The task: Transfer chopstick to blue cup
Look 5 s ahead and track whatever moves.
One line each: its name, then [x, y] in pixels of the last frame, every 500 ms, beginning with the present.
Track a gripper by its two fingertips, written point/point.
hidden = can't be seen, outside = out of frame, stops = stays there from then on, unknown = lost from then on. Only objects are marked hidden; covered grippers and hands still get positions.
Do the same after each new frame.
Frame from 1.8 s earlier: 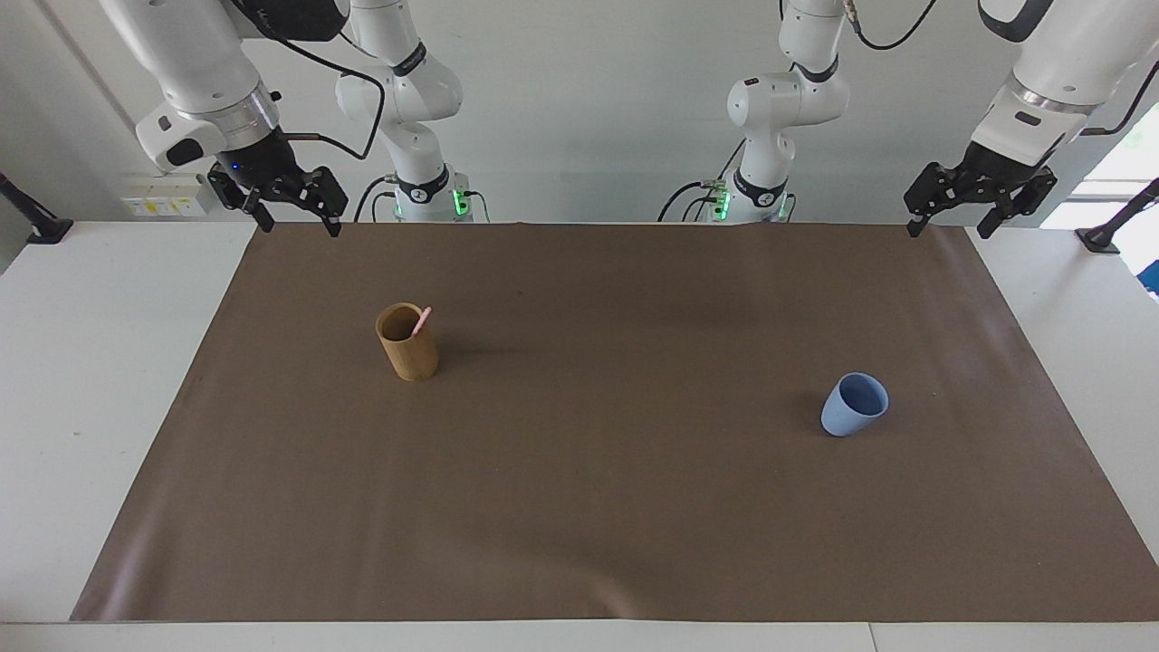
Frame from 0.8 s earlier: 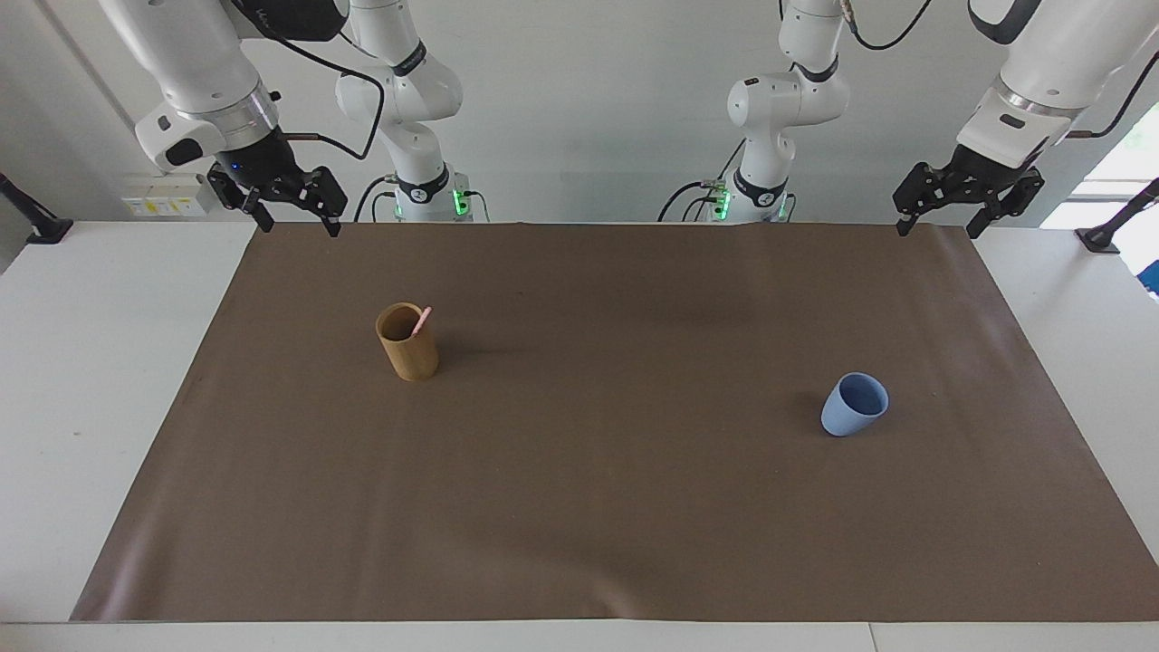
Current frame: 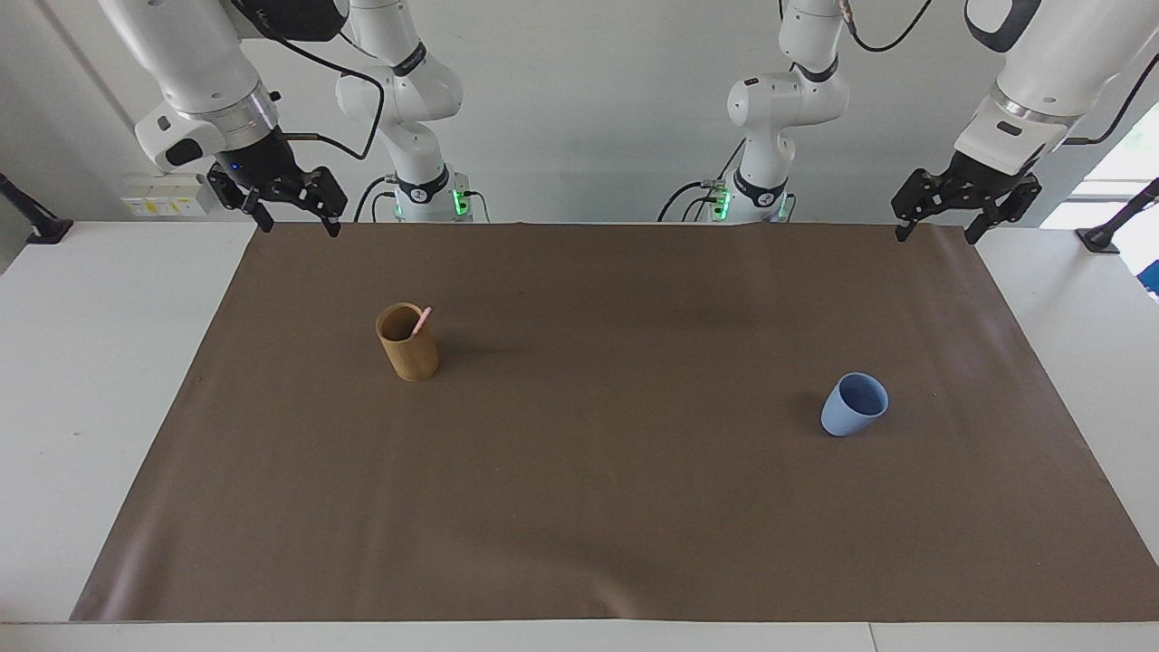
blue cup: [853, 404] [853, 404] [853, 404] [853, 404] [853, 404] [853, 404] [853, 404] [853, 404] [847, 388] [784, 357] [673, 336]
robot's left gripper: [905, 237]/[970, 238] [906, 244]/[972, 245] [906, 264]/[971, 265] [901, 297]/[963, 298] [903, 316]/[963, 316] [900, 347]/[959, 348] [883, 379]/[939, 381] [863, 400]/[905, 402] [869, 396]/[872, 396] [812, 358]/[815, 358] [678, 334]/[681, 334]
robot's right gripper: [271, 227]/[334, 232] [269, 227]/[331, 232] [269, 227]/[331, 232] [270, 227]/[332, 232] [270, 227]/[332, 232] [270, 227]/[332, 232] [270, 227]/[333, 232] [270, 227]/[333, 232] [271, 227]/[333, 231] [292, 234]/[349, 207] [342, 274]/[375, 227]

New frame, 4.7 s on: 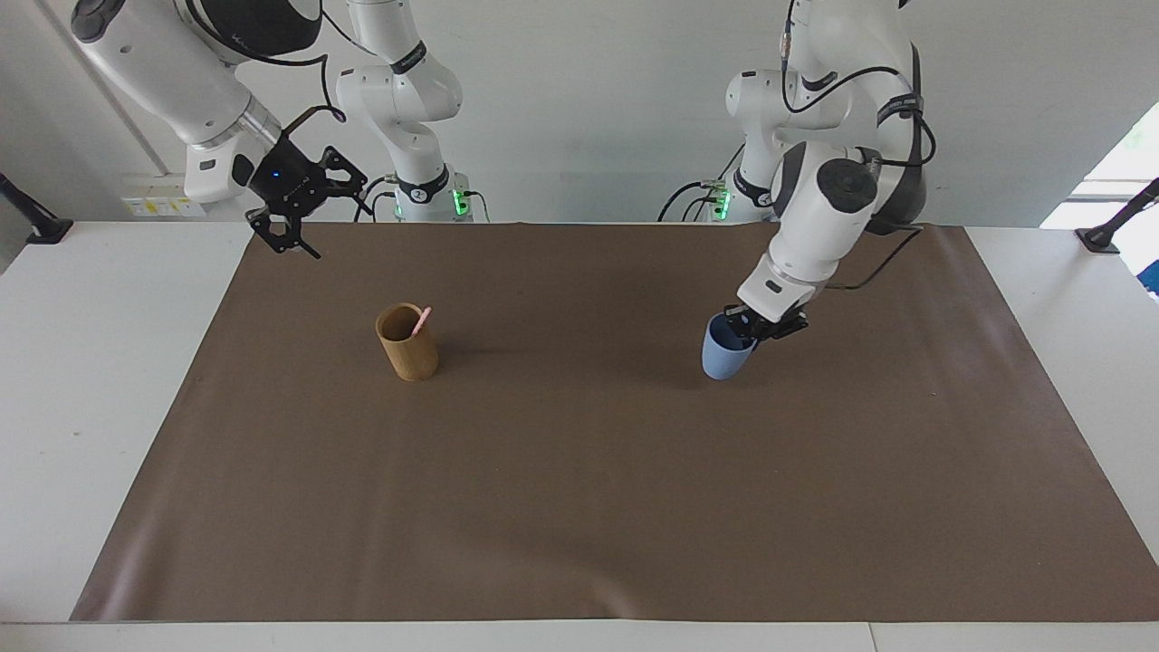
blue cup: [728, 346] [628, 328] [607, 331] stops
pink chopstick: [418, 326] [418, 326] [418, 326] [418, 326] [418, 326] [418, 326] [418, 326] [415, 330] [405, 336] [391, 316] [413, 264]
robot's left gripper: [746, 347]/[748, 347] [647, 327]/[649, 327] [624, 329]/[627, 329] [610, 328]/[648, 327] [692, 298]/[744, 297] [792, 264]/[850, 267] [862, 216]/[928, 220] [872, 223]/[940, 228] stops
robot's right gripper: [320, 253]/[367, 214] [364, 280]/[388, 231] [387, 309]/[398, 260] [396, 322]/[410, 274] [417, 339]/[430, 292] [420, 348]/[432, 303] [423, 342]/[431, 315] [426, 338]/[430, 322] [424, 333]/[425, 328] [411, 306]/[413, 301] [423, 249]/[425, 243]

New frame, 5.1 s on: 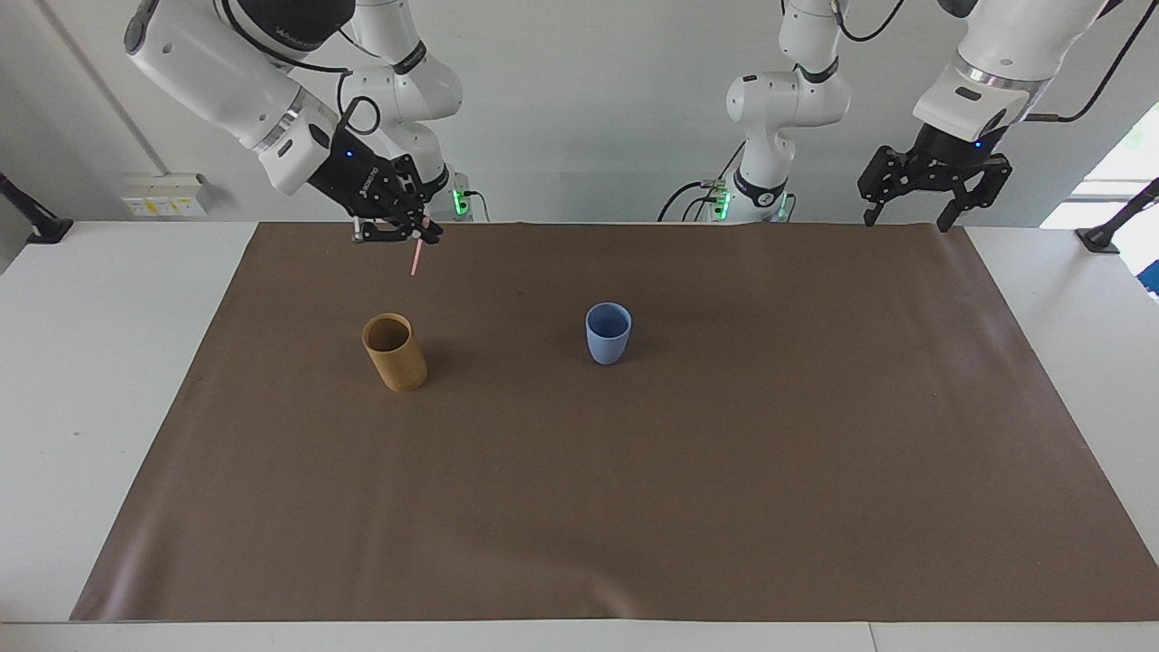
pink chopstick: [418, 254] [529, 238] [623, 272] [625, 299] [624, 319] [621, 331] stops
robot's right gripper: [438, 241]/[440, 235] [555, 231]/[558, 225] [647, 273]/[651, 268] [649, 300]/[653, 295] [649, 318]/[652, 314] [635, 331]/[648, 314] [581, 347]/[619, 307] [444, 321]/[502, 300] [333, 271]/[397, 262] [281, 252]/[344, 250] [251, 226]/[319, 226]

